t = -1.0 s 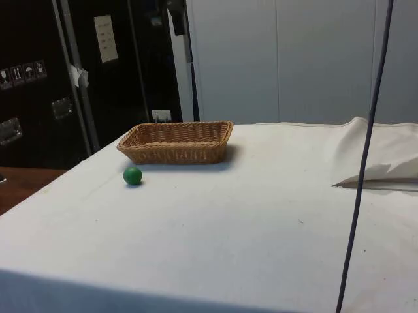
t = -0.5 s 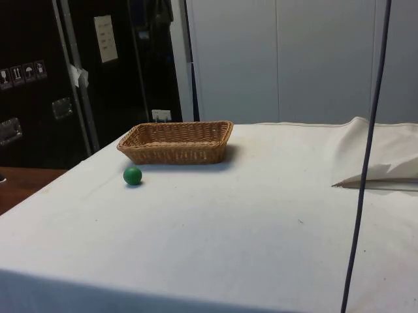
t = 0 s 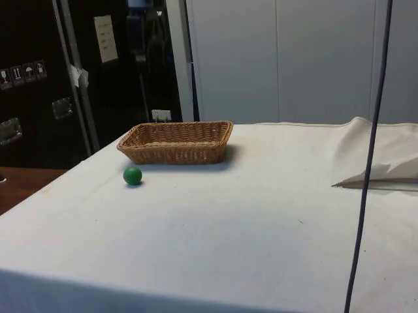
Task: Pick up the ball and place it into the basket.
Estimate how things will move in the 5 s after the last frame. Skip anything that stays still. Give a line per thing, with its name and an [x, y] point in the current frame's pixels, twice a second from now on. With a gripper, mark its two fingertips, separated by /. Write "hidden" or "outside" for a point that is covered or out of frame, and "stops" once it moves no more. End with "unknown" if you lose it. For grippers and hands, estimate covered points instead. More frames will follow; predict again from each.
green ball: [133, 176] [133, 176] [133, 176] [133, 176] [133, 176] [133, 176] [132, 174] [130, 168] [128, 162] [125, 146] [125, 121]
black robot gripper: [141, 61]/[162, 63] [133, 89]/[152, 86] [123, 117]/[140, 111] [120, 149]/[137, 136] [120, 163]/[137, 149] [121, 176]/[138, 162] [121, 182]/[137, 168] [121, 176]/[135, 164] [122, 170]/[133, 160] [120, 155]/[130, 145] [119, 128]/[129, 121]

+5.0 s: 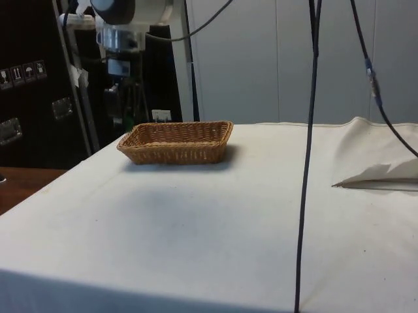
green ball: [125, 121] [134, 110] [150, 115] [165, 121] [172, 132] [176, 140] [178, 143] [179, 144] [175, 147] stops
black robot gripper: [119, 128]/[129, 121] [129, 115]/[138, 110] [145, 120]/[154, 115] [161, 128]/[168, 121] [168, 139]/[176, 132] [172, 146]/[180, 139] [168, 147]/[183, 134] [167, 134]/[182, 122] [160, 120]/[176, 110] [143, 109]/[162, 101] [128, 105]/[149, 98]

